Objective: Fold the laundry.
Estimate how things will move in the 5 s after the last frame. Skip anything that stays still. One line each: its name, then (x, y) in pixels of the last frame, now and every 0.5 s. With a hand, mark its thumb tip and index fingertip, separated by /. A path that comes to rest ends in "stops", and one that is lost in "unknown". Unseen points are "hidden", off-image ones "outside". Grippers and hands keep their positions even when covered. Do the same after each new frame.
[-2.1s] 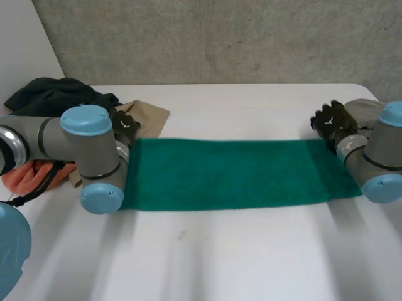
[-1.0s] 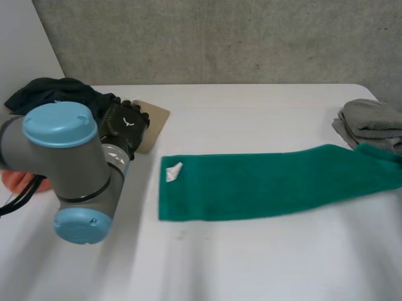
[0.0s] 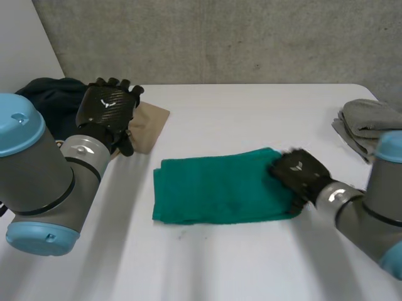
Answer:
green towel: (226, 187) (216, 190) (205, 193) (205, 193) (205, 193) (202, 188) (214, 168) (282, 124) (296, 136) (260, 147) (261, 152)
left robot hand: (128, 154)/(141, 90) (136, 154)/(152, 89) (155, 180)/(169, 117) (177, 203)/(190, 143) (200, 172)/(234, 110) (214, 167)/(261, 108) (209, 154)/(255, 98) (203, 133)/(247, 65) (202, 142)/(243, 74) (190, 141)/(228, 74) (190, 145)/(227, 79)
right robot hand: (291, 210)/(270, 169) (263, 179)/(239, 143) (230, 202)/(202, 154) (246, 203)/(223, 154) (236, 216)/(206, 168) (218, 211)/(195, 173) (224, 165)/(210, 138) (284, 102)/(270, 70) (299, 124)/(287, 93) (280, 138)/(267, 106) (284, 146)/(269, 115)

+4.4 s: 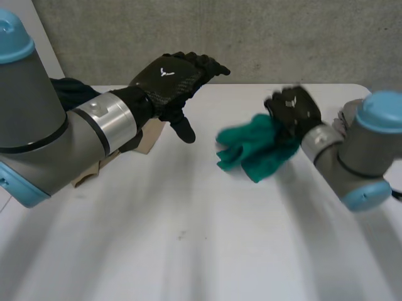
green towel: (259, 146) (261, 151) (262, 156) (262, 159) (262, 159) (283, 122) (317, 77) (349, 101) (375, 120) stops
dark navy shorts: (61, 120) (61, 120) (61, 120) (61, 120) (61, 120) (61, 120) (61, 120) (61, 120) (61, 120) (62, 118) (68, 108)
left robot hand: (190, 140)/(228, 73) (190, 144)/(228, 78) (190, 149)/(227, 84) (190, 153)/(226, 89) (189, 156)/(226, 92) (189, 153)/(226, 88) (191, 148)/(229, 81) (200, 149)/(241, 79) (185, 130)/(218, 62) (97, 55)/(88, 9) (79, 77)/(86, 53)
right robot hand: (280, 137)/(266, 104) (283, 144)/(268, 113) (287, 152)/(270, 122) (290, 162)/(271, 132) (292, 176)/(269, 145) (313, 138)/(294, 108) (339, 80)/(329, 51) outside outside (308, 113)/(282, 54) (298, 203)/(263, 157)

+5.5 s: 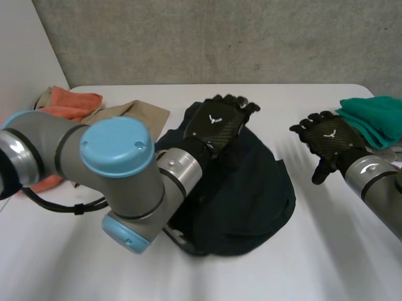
dark navy shorts: (215, 184) (215, 184) (205, 148) (195, 112) (237, 182) (237, 174) (235, 140) (230, 138) (226, 185) (225, 184) (221, 182)
left robot hand: (236, 163)/(258, 108) (188, 207)/(198, 172) (229, 155)/(240, 120) (270, 103)/(281, 68) (236, 193)/(261, 155) (172, 215)/(187, 179) (173, 182)/(186, 145) outside (168, 139)/(177, 84) (192, 236)/(207, 192) (172, 237)/(182, 204)
right robot hand: (316, 181)/(291, 129) (317, 199)/(289, 147) (321, 193)/(294, 139) (324, 186)/(298, 130) (330, 196)/(301, 145) (322, 197)/(295, 159) (344, 107)/(325, 82) (337, 52)/(327, 17) (295, 139)/(279, 86) (318, 214)/(292, 173) (312, 207)/(290, 174)

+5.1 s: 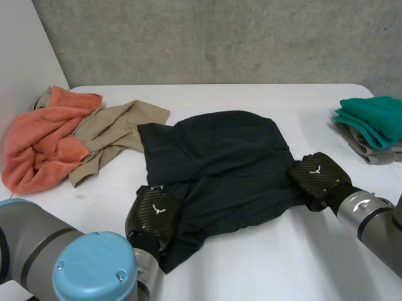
dark navy shorts: (220, 182) (228, 211) (229, 157) (219, 85) (218, 124) (221, 191) (221, 204) (220, 204) (217, 204) (217, 201) (221, 196)
left robot hand: (168, 237)/(177, 207) (162, 254)/(171, 227) (165, 108)/(171, 78) (156, 75)/(162, 42) (151, 131)/(162, 95) (147, 209)/(164, 172) (155, 200)/(172, 167) (161, 184)/(177, 162) (148, 184)/(163, 162) (137, 215)/(156, 181) (124, 265)/(153, 214)
right robot hand: (311, 206)/(289, 174) (337, 235)/(309, 209) (311, 119)/(295, 92) (293, 78)/(278, 48) (300, 140)/(281, 111) (314, 227)/(289, 200) (315, 239)/(287, 212) (313, 234)/(285, 207) (311, 232)/(284, 204) (314, 234)/(287, 204) (320, 238)/(293, 206)

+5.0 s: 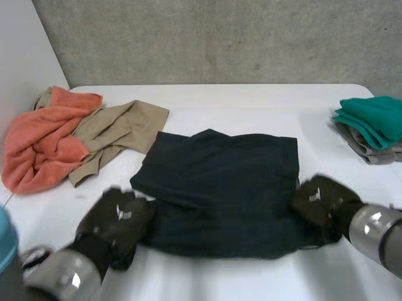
dark navy shorts: (221, 196) (229, 191) (220, 172) (220, 172) (239, 179) (245, 181) (241, 189) (237, 194) stops
left robot hand: (124, 265)/(153, 214) (160, 187)/(177, 152) (169, 125)/(183, 81) (176, 157)/(190, 105) (171, 162)/(187, 109) (166, 168)/(184, 110) (160, 167)/(179, 105) (162, 170)/(180, 106) (196, 190)/(204, 136) (206, 190)/(218, 141) (227, 164)/(256, 104)
right robot hand: (320, 238)/(293, 206) (308, 183)/(288, 158) (295, 135)/(280, 95) (295, 197)/(283, 168) (322, 190)/(309, 159) (329, 193)/(314, 157) (252, 196)/(247, 162) (201, 197)/(200, 164) (250, 193)/(229, 153) (275, 195)/(250, 149) (279, 203)/(251, 158)

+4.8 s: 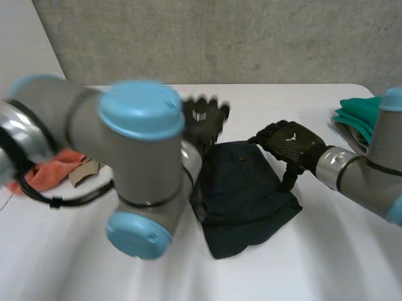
green towel: (375, 120) (375, 120) (375, 120) (375, 120) (374, 130) stops
dark navy shorts: (237, 197) (236, 197) (306, 119) (372, 74) (380, 117) (375, 119) stops
orange towel: (48, 140) (48, 140) (48, 140) (48, 140) (48, 140) (51, 137) (63, 121) (75, 105) (115, 106) (162, 171) (171, 184)
left robot hand: (208, 163)/(226, 107) (254, 166)/(301, 99) (244, 140)/(292, 65) (237, 125)/(285, 44) (243, 141)/(292, 62) (246, 124)/(297, 41) (189, 84)/(224, 26) (133, 43)/(151, 12) (129, 45)/(139, 23) (124, 147)/(140, 92) (71, 203)/(90, 158)
right robot hand: (283, 189)/(249, 140) (273, 223)/(252, 183) (340, 134)/(323, 101) (393, 63)/(380, 34) outside outside outside outside (300, 192)/(268, 139) (313, 198)/(285, 142) (293, 242)/(266, 201)

